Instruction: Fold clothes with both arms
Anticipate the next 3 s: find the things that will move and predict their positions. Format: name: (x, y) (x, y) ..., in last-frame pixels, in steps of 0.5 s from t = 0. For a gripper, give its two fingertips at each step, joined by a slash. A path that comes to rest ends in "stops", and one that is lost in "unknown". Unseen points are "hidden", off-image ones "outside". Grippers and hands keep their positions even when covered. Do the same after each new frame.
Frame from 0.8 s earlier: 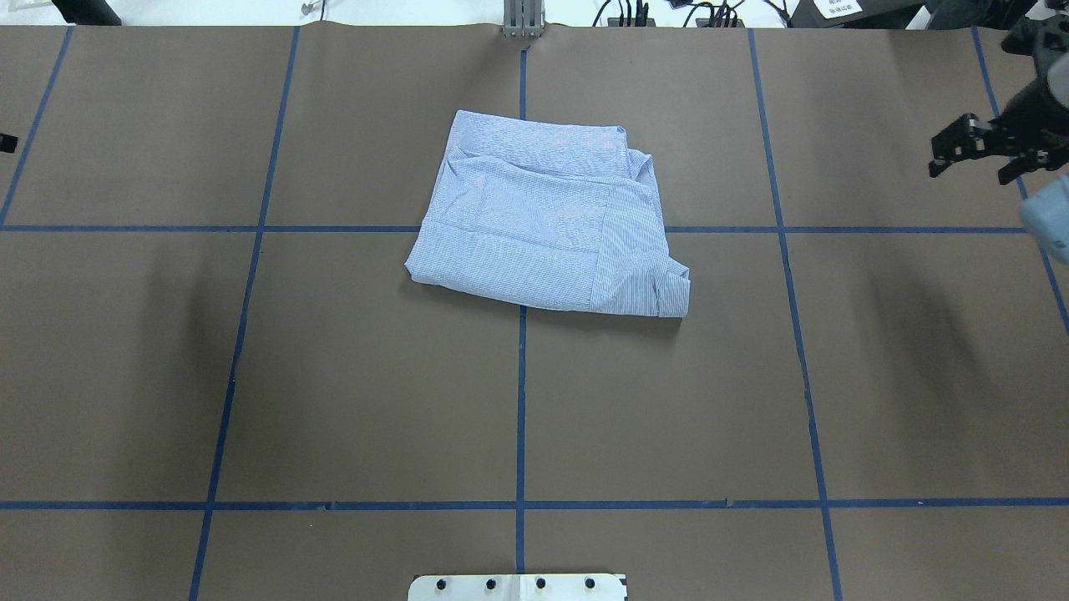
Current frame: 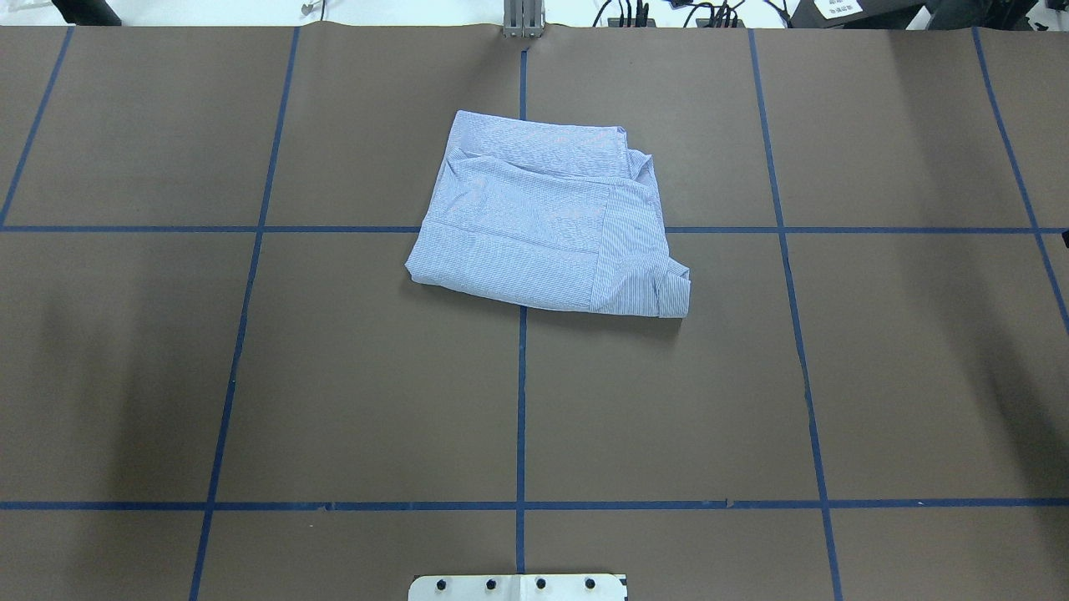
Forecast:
robot's right gripper: outside outside outside outside outside (1065, 271)/outside (1064, 271)/outside

